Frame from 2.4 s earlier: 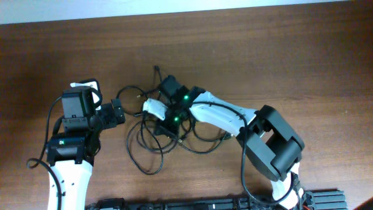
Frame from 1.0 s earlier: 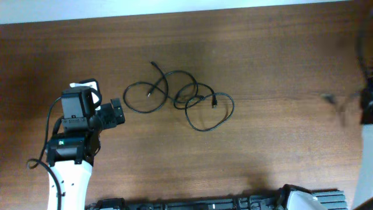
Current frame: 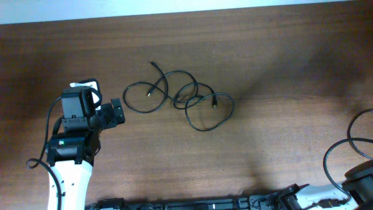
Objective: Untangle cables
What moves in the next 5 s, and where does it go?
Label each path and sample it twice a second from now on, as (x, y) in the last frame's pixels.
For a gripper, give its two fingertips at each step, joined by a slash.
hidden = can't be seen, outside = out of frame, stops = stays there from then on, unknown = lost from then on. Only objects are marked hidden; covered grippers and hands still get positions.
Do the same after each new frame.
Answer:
black cable 2: (203, 106) (203, 106) (203, 106) (212, 103) (222, 99) (310, 44) (347, 65) (354, 86) (353, 89) stops
robot's right gripper: outside (278, 71)/(296, 73) (224, 119)/(240, 112) (215, 115)/(223, 108) (236, 88)/(236, 88) outside outside outside (287, 37)/(310, 44) (198, 101)/(212, 90) (169, 114)/(178, 101)

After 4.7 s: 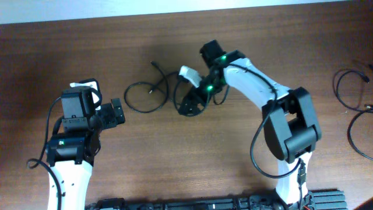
black cable 3, figure-eight loops: (162, 90) (158, 95) (155, 101) (154, 101) (148, 105) (204, 57) (295, 32) (335, 37) (332, 47) (329, 55) (329, 55)
robot's right gripper: (180, 112)/(189, 98) (166, 111)/(175, 98) (155, 123)/(156, 120) (163, 110)/(170, 104) (141, 126)/(143, 124) (190, 81)/(190, 81) (302, 2)/(302, 2) (345, 10)/(345, 10) (312, 32)/(336, 45) outside/(360, 2) (285, 29)/(320, 29)

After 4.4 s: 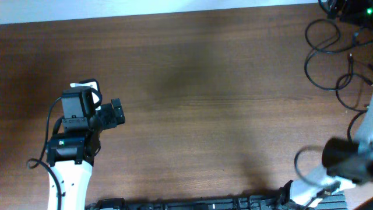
robot's left gripper: (85, 113)/(117, 105) (85, 113)/(117, 105) (85, 113)/(117, 105) (85, 113)/(117, 105) (85, 115)/(117, 107) (89, 105)/(123, 104) (85, 106)/(121, 105) (99, 127)/(129, 125) (95, 125)/(126, 123) stops
robot's right gripper: (326, 4)/(358, 12) (285, 29)/(320, 29) stops

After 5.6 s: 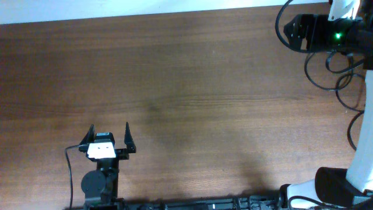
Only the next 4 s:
robot's right gripper: (285, 30)/(319, 30) (259, 61)/(293, 55) (253, 74)/(285, 65) (255, 100)/(287, 90) (249, 116)/(277, 108) (255, 117)/(284, 110) stops

